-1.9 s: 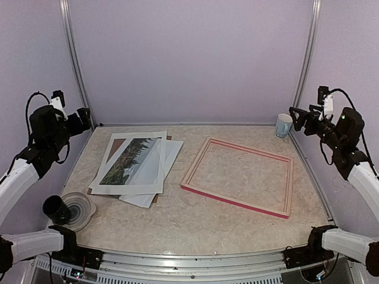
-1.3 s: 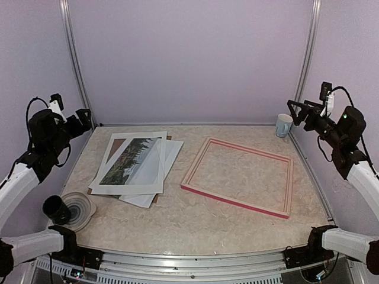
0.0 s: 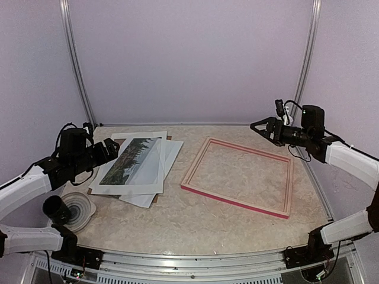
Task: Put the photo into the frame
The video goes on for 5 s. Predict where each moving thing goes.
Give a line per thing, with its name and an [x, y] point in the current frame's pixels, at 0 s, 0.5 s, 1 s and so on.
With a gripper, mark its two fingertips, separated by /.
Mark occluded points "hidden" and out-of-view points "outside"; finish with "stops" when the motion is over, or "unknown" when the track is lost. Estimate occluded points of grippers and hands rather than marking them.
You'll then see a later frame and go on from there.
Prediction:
robot's left gripper: [99, 155]/[119, 146] [101, 165]/[120, 156] [106, 174]/[126, 166] [124, 177]/[146, 174] [168, 179]/[192, 186] [188, 190]/[210, 200] [190, 200]/[210, 211] [186, 193]/[207, 202] [185, 185]/[205, 192] [187, 178]/[208, 184] [182, 171]/[203, 175]
robot's right gripper: [251, 126]/[260, 133] [210, 151]/[224, 154] [196, 164]/[213, 164] [206, 174]/[225, 170] [254, 156]/[274, 157] [277, 153]/[295, 159] [279, 146]/[296, 152] [273, 149]/[289, 155] [275, 156]/[292, 163] [274, 163]/[290, 172] [272, 165]/[289, 173]

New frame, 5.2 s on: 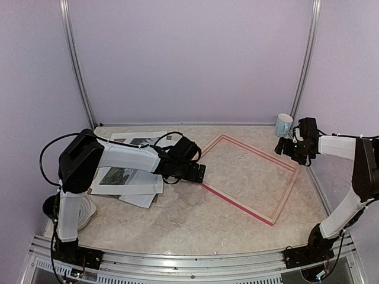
pink wooden picture frame: [243, 175] [243, 175] [243, 175] [243, 175] [243, 175] [243, 175] [243, 175] [243, 175] [240, 174] [237, 173] [234, 173]
robot's left gripper: [182, 171]/[203, 176] [185, 175]/[208, 180] [184, 166]/[206, 168] [184, 154]/[205, 156] [184, 158]/[204, 160] [184, 158]/[203, 161] [183, 164]/[201, 167] [183, 166]/[200, 168] [182, 178]/[200, 181] [179, 191]/[198, 195] [176, 173]/[200, 178]
robot's right gripper: [276, 150]/[293, 157] [274, 148]/[292, 155] [273, 152]/[290, 158] [275, 152]/[292, 160] [278, 154]/[295, 163] [279, 159]/[296, 168] [280, 173]/[297, 183] [279, 174]/[295, 184] [274, 163]/[290, 172] [265, 157]/[282, 165] [266, 155]/[284, 162]

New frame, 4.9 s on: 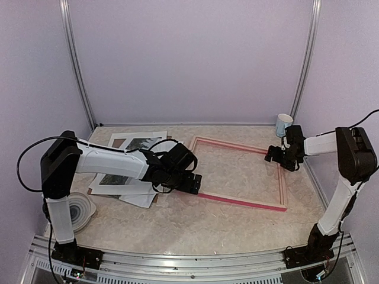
robot's left gripper: [177, 182]/[200, 187] [163, 165]/[187, 171] [128, 179]/[152, 181] [116, 181]/[136, 175] [113, 181]/[131, 172] [112, 185]/[129, 175] [115, 190]/[132, 181] [116, 190]/[133, 181] [118, 192]/[134, 183] [119, 192]/[135, 183] [122, 191]/[136, 182]
robot's right gripper: [265, 158]/[282, 165] [264, 148]/[282, 154] [194, 159]/[213, 162] [155, 178]/[175, 183] [148, 187]/[168, 195] [146, 180]/[165, 190] [144, 175]/[161, 184] [143, 172]/[159, 181] [144, 174]/[158, 186] [148, 169]/[157, 184] [150, 169]/[158, 185]

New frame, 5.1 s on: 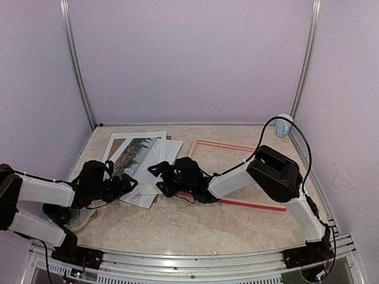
clear plastic sheet: [131, 162] [131, 162] [132, 162] [139, 160] [157, 159] [193, 162] [211, 168] [216, 170] stops
robot's left gripper: [122, 191]/[137, 182] [123, 191]/[137, 182] [122, 187]/[135, 177] [119, 180]/[132, 170] [116, 176]/[130, 166] [117, 176]/[130, 166] [119, 177]/[133, 167] [127, 159]/[142, 147] [134, 146]/[150, 136] [135, 154]/[152, 145] [137, 159]/[153, 150]
robot's right gripper: [150, 168]/[158, 184] [150, 170]/[156, 180] [154, 174]/[155, 176] [158, 168]/[158, 168] [183, 155]/[183, 155] [218, 153]/[218, 153] [234, 160]/[237, 161] [243, 156]/[251, 158] [233, 170]/[241, 174] [222, 177]/[231, 183] [222, 181]/[231, 189]

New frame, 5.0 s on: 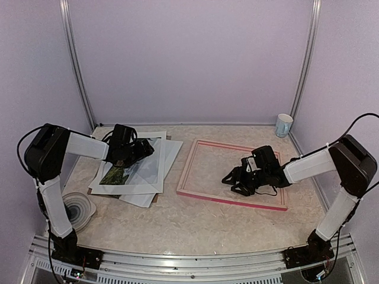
clear plastic sheet: [216, 170] [216, 170] [215, 170] [216, 169] [220, 169] [223, 169] stops
robot's left gripper: [137, 159]/[153, 150] [138, 163]/[153, 153] [142, 164]/[157, 154] [143, 165]/[158, 154] [141, 161]/[156, 150] [141, 161]/[155, 150] [142, 160]/[157, 149] [146, 164]/[162, 155] [147, 164]/[162, 155] [149, 165]/[164, 156] [150, 165]/[165, 157]
robot's right gripper: [222, 181]/[231, 189] [216, 180]/[223, 188] [214, 175]/[218, 181] [216, 171]/[217, 172] [227, 167]/[228, 167] [241, 162]/[242, 163] [246, 166]/[247, 166] [244, 164]/[251, 166] [247, 172]/[255, 177] [245, 177]/[251, 184] [239, 176]/[245, 183]

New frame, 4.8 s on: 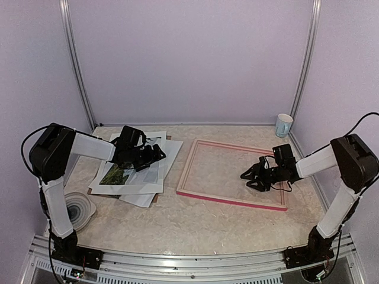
clear plastic sheet: [225, 170] [225, 170] [225, 170] [225, 170] [226, 170] [228, 170] [231, 171] [232, 171] stops
robot's right gripper: [241, 177]/[247, 184] [238, 175]/[243, 184] [235, 175]/[238, 183] [234, 177]/[236, 181] [238, 175]/[238, 176] [245, 176]/[245, 177] [250, 176]/[251, 176] [256, 178]/[256, 178] [261, 177]/[262, 178] [267, 167]/[267, 168] [266, 170]/[267, 170]

